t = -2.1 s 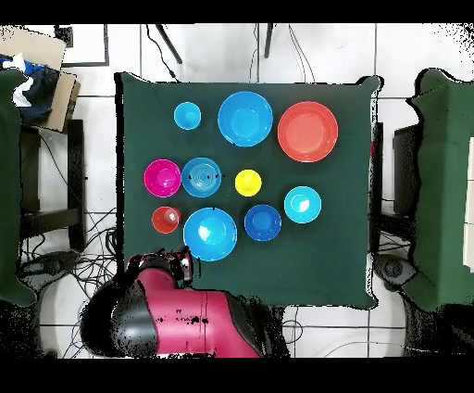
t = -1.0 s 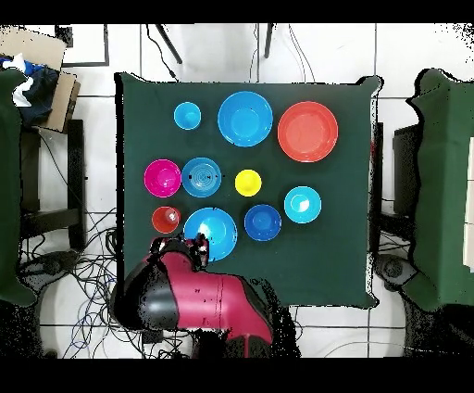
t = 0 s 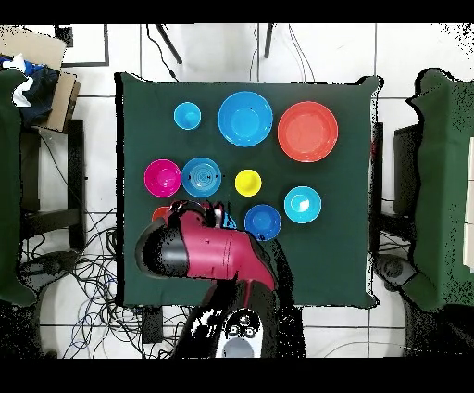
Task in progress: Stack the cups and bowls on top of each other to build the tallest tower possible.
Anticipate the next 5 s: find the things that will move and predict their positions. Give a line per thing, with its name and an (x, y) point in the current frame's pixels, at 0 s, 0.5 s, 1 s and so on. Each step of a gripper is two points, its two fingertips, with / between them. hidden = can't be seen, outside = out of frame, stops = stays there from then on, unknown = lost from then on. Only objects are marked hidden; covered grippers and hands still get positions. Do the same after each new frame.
gripper: (202, 198)/(218, 200) (208, 195)/(224, 196) (216, 190)/(232, 192) (223, 186)/(238, 189) (228, 186)/(243, 189) (230, 181)/(244, 184) (231, 174)/(246, 177) (233, 168)/(247, 171) (233, 167)/(247, 171) (235, 166)/(249, 170) (237, 164)/(251, 168)

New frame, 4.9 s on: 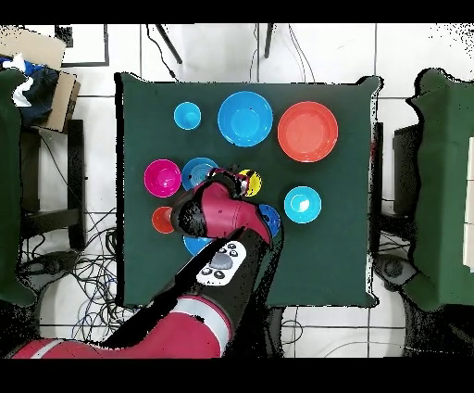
gripper: (237, 164)/(250, 168) (237, 163)/(251, 167) (238, 159)/(251, 162) (238, 155)/(251, 158) (235, 156)/(249, 160) (236, 162)/(250, 167) (237, 166)/(251, 171) (236, 170)/(249, 175) (234, 175)/(247, 180) stops

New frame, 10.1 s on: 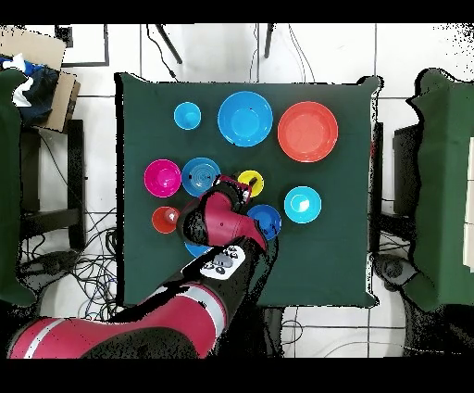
small yellow cup: (250, 183) (250, 183) (250, 183) (254, 181) (256, 179) (256, 179) (255, 178) (251, 183) (244, 192) (238, 199) (231, 203)
gripper: (241, 170)/(253, 175) (240, 168)/(253, 173) (240, 168)/(253, 173) (247, 171)/(247, 171) (245, 171)/(245, 171) (245, 171)/(245, 171) (244, 169)/(244, 169) (240, 174)/(240, 174) (232, 186)/(232, 186) (227, 190)/(227, 190) (219, 194)/(219, 194)

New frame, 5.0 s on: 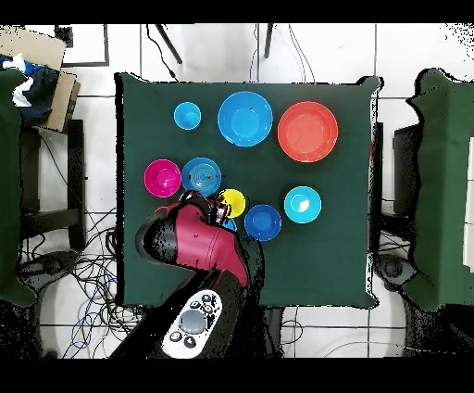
small yellow cup: (231, 203) (224, 212) (222, 217) (221, 223) (215, 228) (207, 233) (208, 238) (212, 239) (216, 238) (216, 233) (214, 225)
gripper: (220, 194)/(220, 194) (213, 203)/(213, 203) (212, 207)/(212, 207) (212, 214)/(212, 214) (205, 218)/(205, 218) (195, 223)/(195, 223) (198, 228)/(198, 228) (203, 229)/(203, 229) (207, 229)/(207, 229) (207, 222)/(207, 222) (204, 214)/(204, 214)

